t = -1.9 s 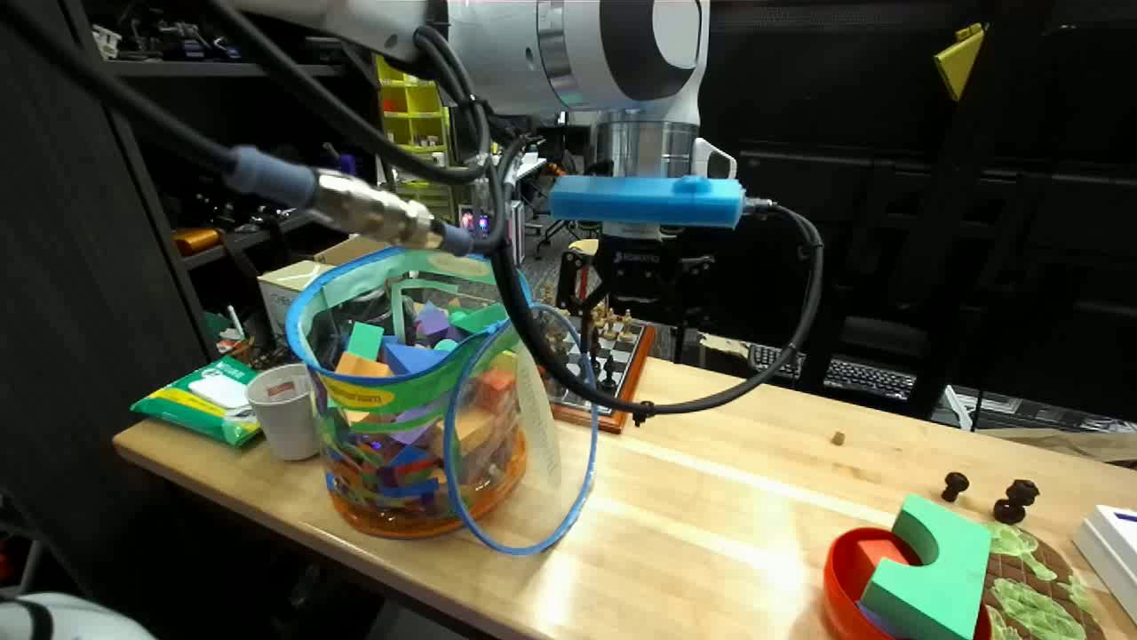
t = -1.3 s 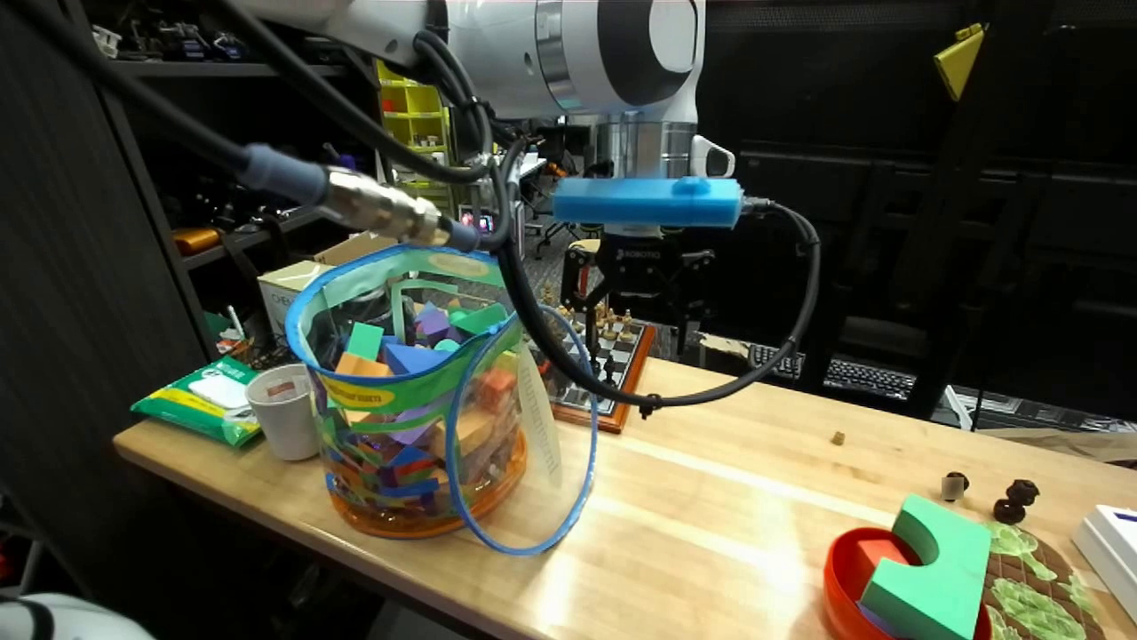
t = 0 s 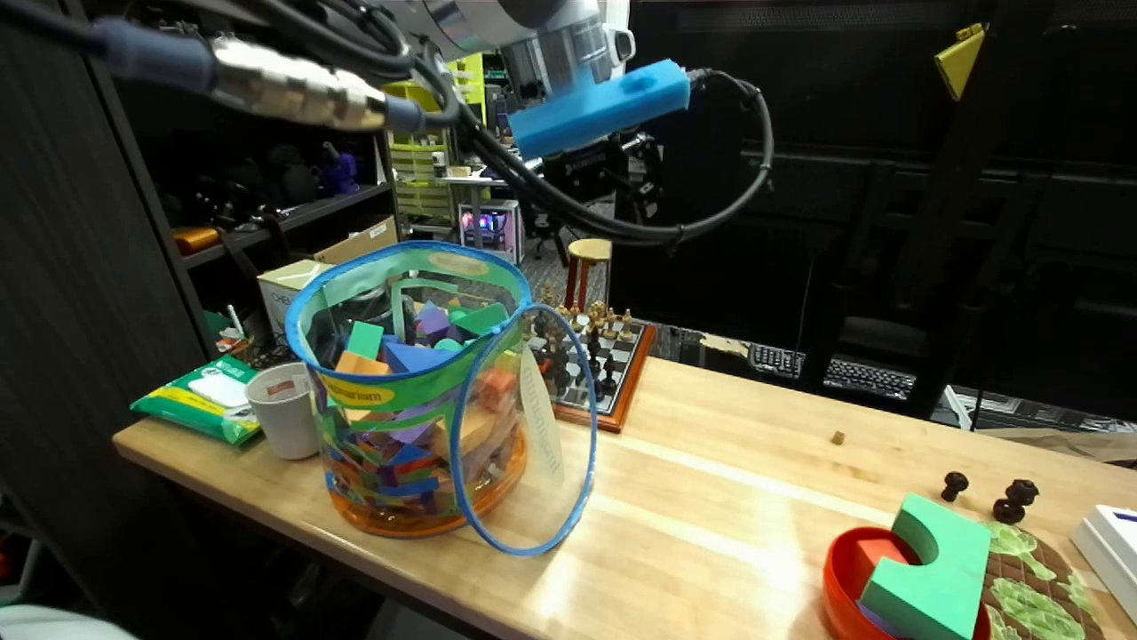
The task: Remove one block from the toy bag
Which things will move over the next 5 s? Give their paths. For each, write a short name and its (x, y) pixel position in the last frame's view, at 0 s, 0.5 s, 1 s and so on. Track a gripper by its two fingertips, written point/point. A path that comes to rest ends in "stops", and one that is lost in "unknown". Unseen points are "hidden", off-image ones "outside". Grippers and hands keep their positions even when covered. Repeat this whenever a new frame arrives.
gripper: (644, 241)/(571, 267) (577, 221)/(512, 256) (524, 245)/(474, 285) (483, 260)/(447, 302) (481, 283)/(458, 325) (507, 303)/(495, 345) (507, 308)/(493, 347) (505, 299)/(489, 338) stops

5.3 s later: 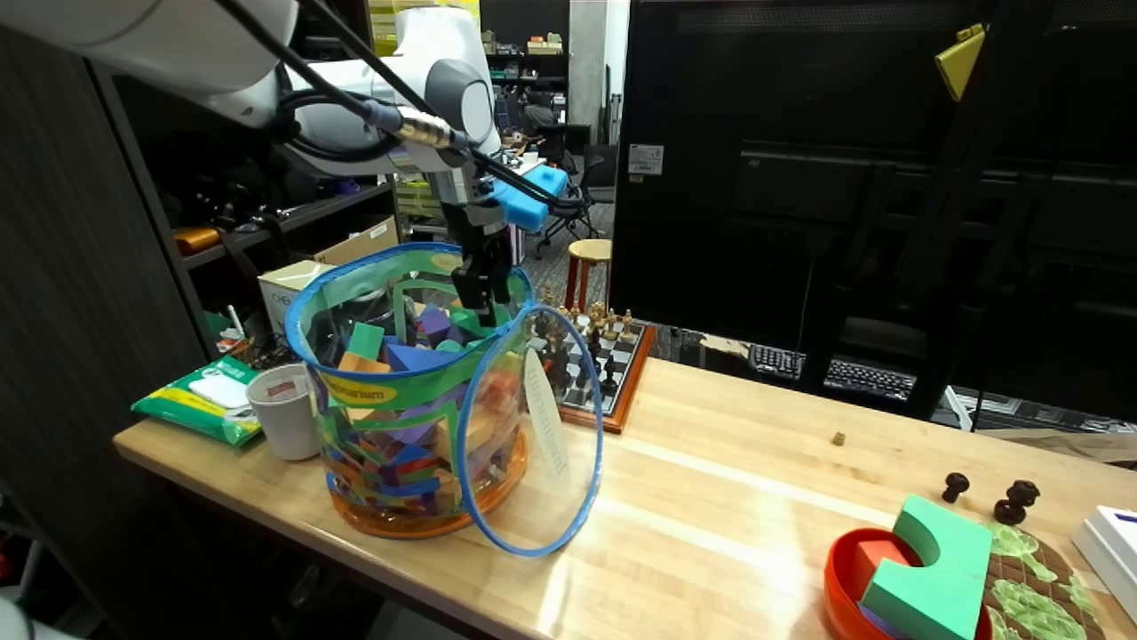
green triangular block: (485, 332) (488, 331) (490, 329) (491, 321) (487, 292) (482, 262) (536, 228) (600, 215) (645, 294) (689, 373) (710, 433)
gripper: (503, 304)/(489, 326) (505, 308)/(499, 318) (506, 309)/(502, 316) (502, 305)/(500, 309) (486, 289)/(483, 292) (484, 245)/(481, 249) (522, 184)/(516, 188) (616, 177)/(609, 181) (692, 254)/(683, 257) (708, 350)/(699, 350) (723, 412)/(714, 412)

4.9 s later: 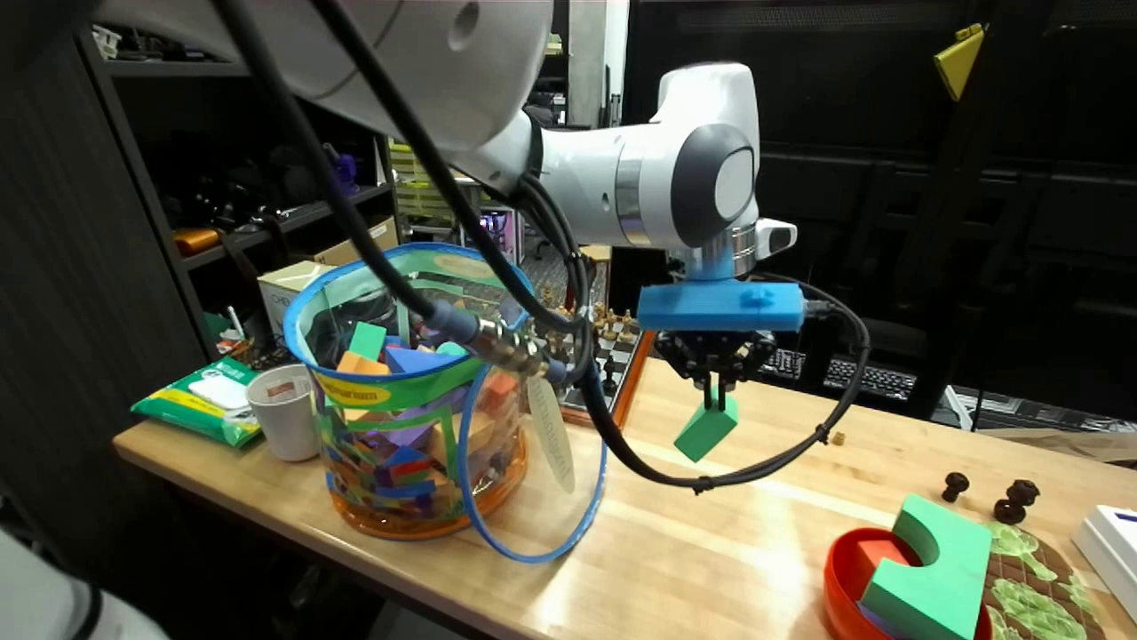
green triangular block: (707, 428) (729, 459) (767, 460) (752, 476) (737, 492) (723, 507) stops
gripper: (720, 406)/(711, 405) (744, 440)/(735, 438) (783, 442)/(774, 440) (802, 453)/(782, 448) (821, 450)/(761, 435) (835, 360)/(750, 359) (804, 242)/(715, 263) (734, 202)/(651, 237) (688, 188)/(610, 228) (674, 197)/(597, 237) (667, 206)/(592, 245)

